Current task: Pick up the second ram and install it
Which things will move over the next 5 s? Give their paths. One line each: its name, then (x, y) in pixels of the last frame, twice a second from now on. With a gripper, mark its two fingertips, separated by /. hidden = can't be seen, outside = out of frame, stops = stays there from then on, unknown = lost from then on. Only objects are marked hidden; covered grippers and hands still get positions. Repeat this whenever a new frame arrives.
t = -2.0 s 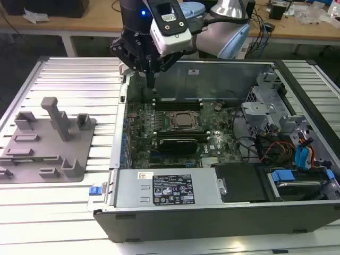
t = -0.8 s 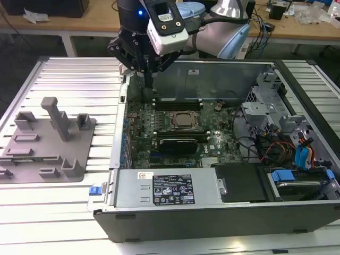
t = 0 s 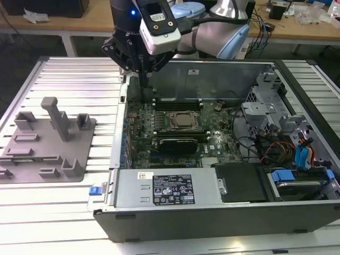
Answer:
gripper: (140, 95)/(140, 95) (133, 95)/(133, 95) (124, 95)/(124, 95) (122, 95)/(122, 95) (119, 95)/(119, 95) (117, 95)/(117, 95) (111, 95)/(111, 95) (108, 95)/(108, 95) (104, 95)/(104, 95) (95, 96)/(95, 96) (88, 96)/(88, 96)

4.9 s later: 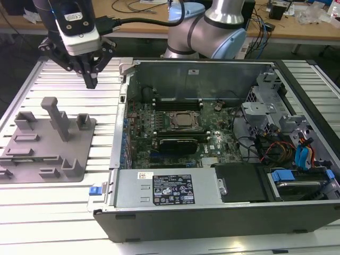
gripper: (88, 96)/(88, 96) (83, 96)/(83, 96) (78, 96)/(78, 96) (70, 96)/(70, 96) (63, 96)/(63, 96) (58, 97)/(58, 97) (51, 97)/(51, 97) (42, 97)/(42, 97) (36, 98)/(36, 98) (30, 98)/(30, 98) (22, 99)/(22, 99)

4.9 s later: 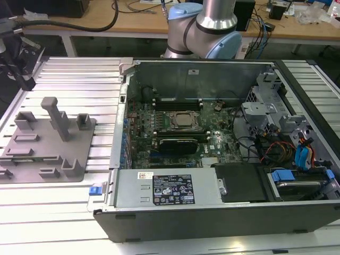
gripper: (24, 99)/(24, 99) (18, 99)/(18, 99) (12, 100)/(12, 100) (7, 101)/(7, 101) (5, 105)/(5, 105) (3, 109)/(3, 109) (2, 114)/(2, 114) (2, 117)/(2, 117) (1, 119)/(1, 119) stops

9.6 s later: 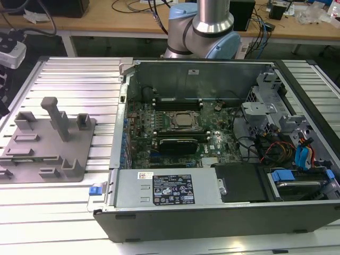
gripper: outside outside outside outside outside outside outside (3, 138)/(3, 138) (3, 144)/(3, 144) (5, 152)/(5, 152) (7, 157)/(7, 157)

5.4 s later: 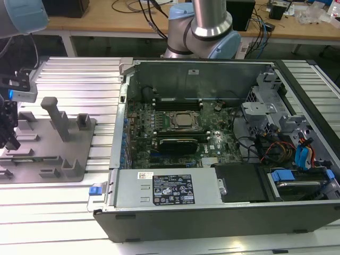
gripper: (7, 159)/(7, 159) (8, 160)/(8, 160) (10, 163)/(10, 163) (12, 165)/(12, 165) (12, 164)/(11, 166) (13, 162)/(10, 169) (15, 165)/(12, 172) (16, 166)/(13, 173) (16, 167)/(14, 174) (15, 168)/(14, 172) (15, 170)/(15, 170)

